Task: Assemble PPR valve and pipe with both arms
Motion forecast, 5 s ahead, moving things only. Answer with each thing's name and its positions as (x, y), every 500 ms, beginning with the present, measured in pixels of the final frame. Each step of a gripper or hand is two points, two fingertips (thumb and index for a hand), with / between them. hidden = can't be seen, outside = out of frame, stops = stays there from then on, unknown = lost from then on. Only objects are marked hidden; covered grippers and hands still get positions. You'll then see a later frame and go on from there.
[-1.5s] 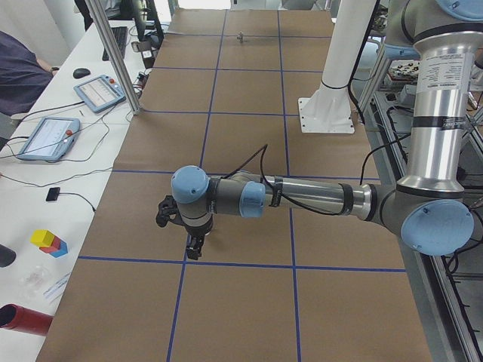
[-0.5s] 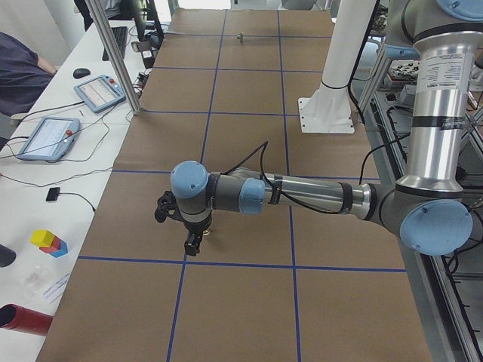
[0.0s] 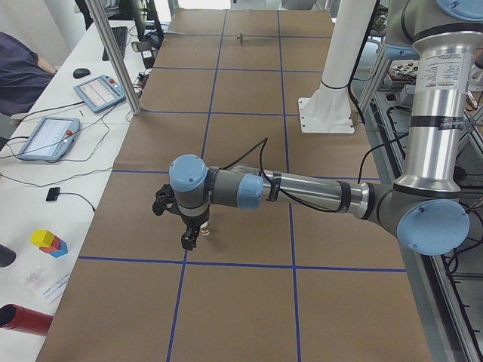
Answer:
white and brass PPR valve: (204, 225) (204, 225) (204, 225) (204, 225) (204, 225) (204, 225) (204, 225) (204, 225) (204, 225) (204, 225) (205, 207)
person's hand: outside outside (4, 73)/(6, 80) (9, 81)/(12, 88) (16, 91)/(21, 98) (21, 96)/(25, 101) (25, 101)/(29, 105) stops
robot's left gripper: (193, 245)/(203, 219) (188, 236)/(199, 211) (191, 232)/(202, 208) (194, 223)/(202, 200) (198, 216)/(204, 194) (195, 225)/(200, 204) (196, 228)/(201, 208) (198, 230)/(204, 210) (199, 235)/(204, 215) (200, 233)/(204, 217) (200, 223)/(203, 214)

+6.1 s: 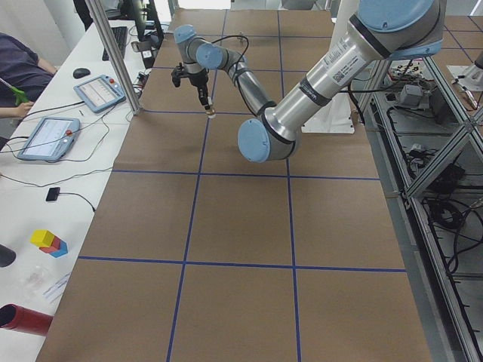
white and brass PPR valve: (210, 110) (215, 108) (219, 106) (223, 105) stops
robot's left gripper: (208, 111)/(208, 105) (213, 100)/(213, 95) (220, 105)/(220, 100) (222, 106)/(222, 101) (222, 107)/(222, 102) (221, 108)/(222, 102) (222, 108)/(223, 98) (220, 104)/(221, 92) (214, 102)/(216, 89) (210, 117)/(215, 103) (210, 122)/(215, 107)
robot's right gripper: (233, 6)/(234, 0) (234, 6)/(234, 1) (234, 6)/(234, 1) (234, 6)/(235, 1) (234, 6)/(234, 1) (234, 6)/(234, 1) (233, 6)/(234, 1) (233, 6)/(233, 0) (230, 12)/(230, 6) (238, 23)/(236, 17) (243, 33)/(240, 27)

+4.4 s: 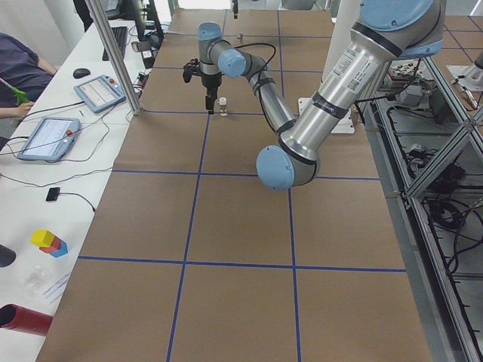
small metal pipe fitting: (240, 37) (240, 37) (240, 37) (240, 37) (240, 37) (240, 37) (239, 36) (237, 34) (234, 32) (221, 36) (209, 41)
robot's left gripper: (211, 114)/(215, 100) (210, 121)/(215, 107) (210, 122)/(215, 107) (210, 122)/(215, 108) (211, 122)/(215, 107) (211, 122)/(216, 107) (211, 122)/(216, 107) (211, 121)/(216, 106) (211, 121)/(216, 107) (209, 131)/(216, 116) (205, 149)/(214, 133)
robot's right gripper: (236, 21)/(234, 15) (242, 31)/(239, 24) (244, 36)/(241, 30) (242, 40)/(238, 34) (242, 41)/(239, 36) (243, 42)/(240, 37) (243, 42)/(241, 39) (242, 41)/(241, 40) (237, 36)/(236, 34) (215, 27)/(215, 25) (210, 50)/(211, 48)

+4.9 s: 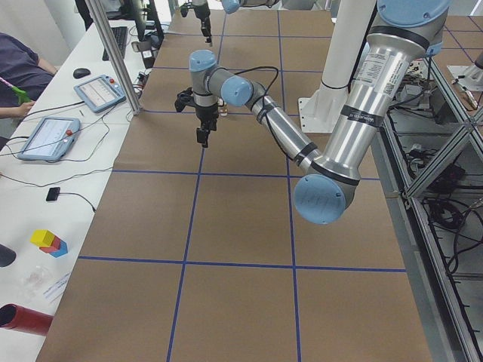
robot's left gripper: (205, 147)/(214, 131) (206, 155)/(215, 140) stops
robot's right gripper: (210, 45)/(211, 42) (214, 75)/(216, 72) (219, 93)/(221, 89) (219, 96)/(220, 93) stops

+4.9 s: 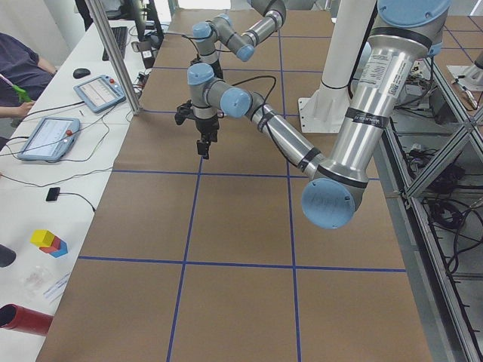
robot's left gripper: (206, 158)/(214, 143) (206, 159)/(214, 144) (206, 160)/(214, 144) (206, 160)/(214, 144) (206, 160)/(214, 144) (206, 159)/(214, 143) (206, 160)/(214, 145) (199, 178)/(210, 162) (191, 224)/(203, 202) (196, 250)/(208, 224) (203, 261)/(214, 235)
robot's right gripper: (221, 98)/(222, 95) (222, 99)/(224, 96) (223, 100)/(224, 96) (223, 100)/(224, 97) (222, 101)/(224, 96) (219, 101)/(224, 91) (213, 85)/(218, 76) (214, 50)/(215, 41) (219, 23)/(217, 16) (224, 14)/(223, 7) (229, 13)/(229, 8)

